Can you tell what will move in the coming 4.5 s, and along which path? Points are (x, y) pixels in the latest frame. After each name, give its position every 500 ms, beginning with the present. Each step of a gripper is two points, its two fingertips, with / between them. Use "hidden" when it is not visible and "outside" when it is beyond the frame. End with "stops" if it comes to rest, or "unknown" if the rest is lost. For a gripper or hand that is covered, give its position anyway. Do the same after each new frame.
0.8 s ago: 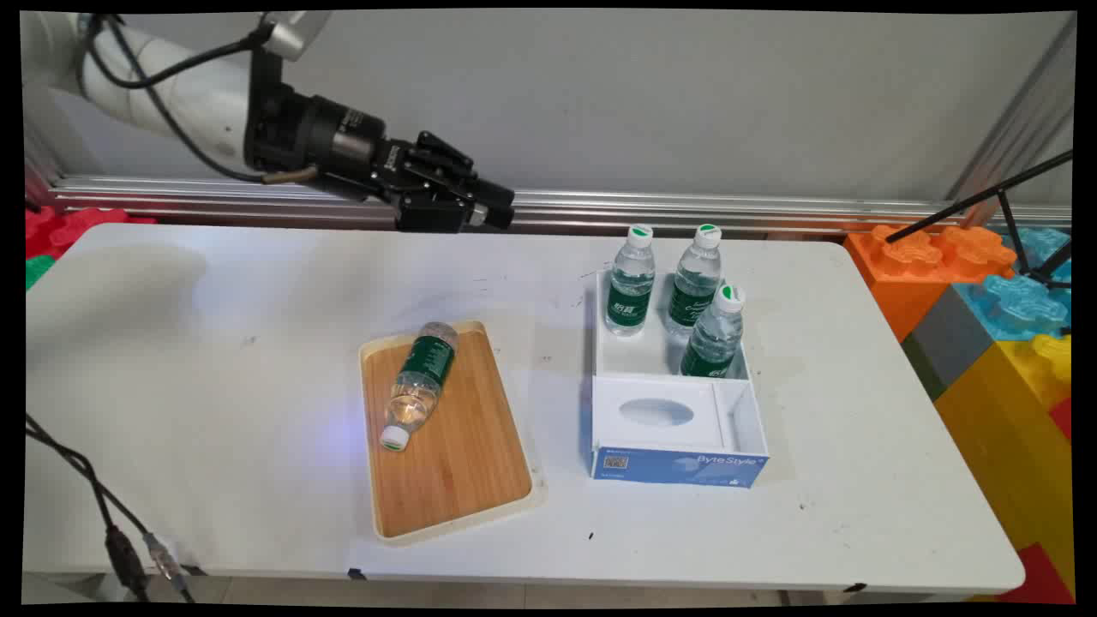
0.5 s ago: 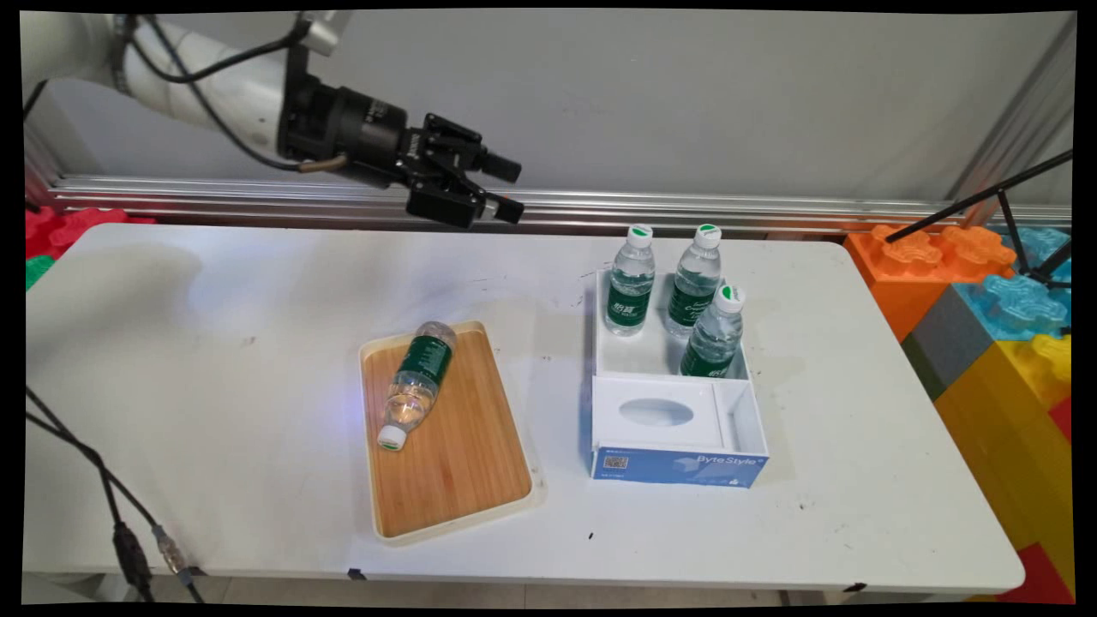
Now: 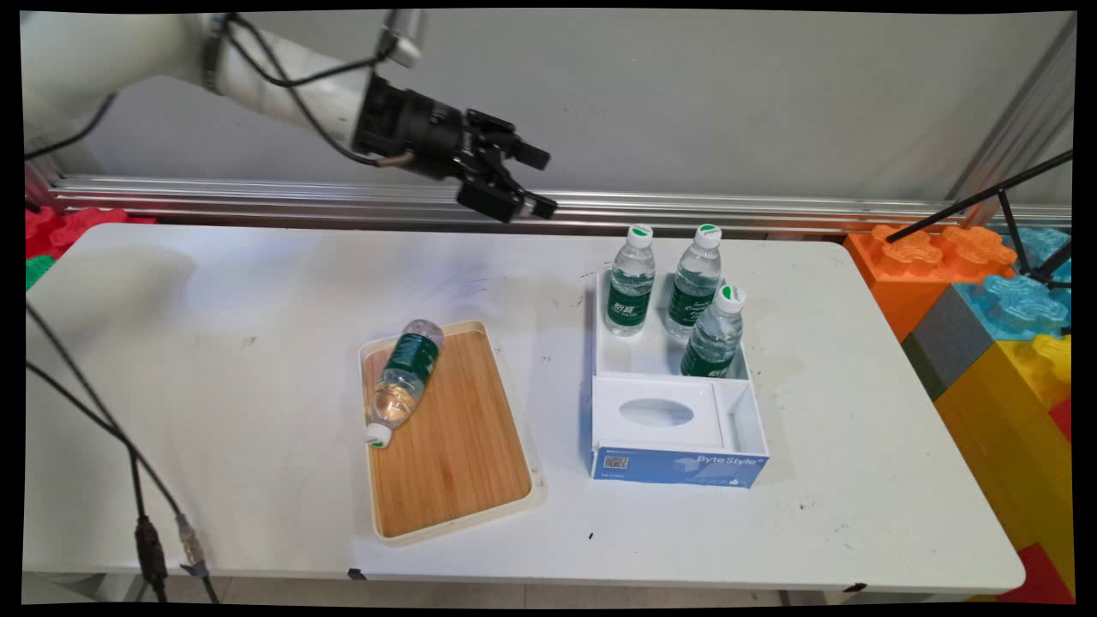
clear water bottle with green label: (631, 281) (631, 281) (631, 281) (631, 278) (631, 274) (607, 266) (568, 256) (517, 284) (478, 376) (474, 423)
black robot gripper: (554, 209)/(547, 161) (602, 236)/(598, 187) (629, 272)/(628, 226) (641, 279)/(640, 238) (649, 277)/(646, 239) (627, 270)/(624, 232) (586, 259)/(584, 218) (532, 293)/(536, 247) (490, 389)/(504, 341) (485, 438)/(502, 391)

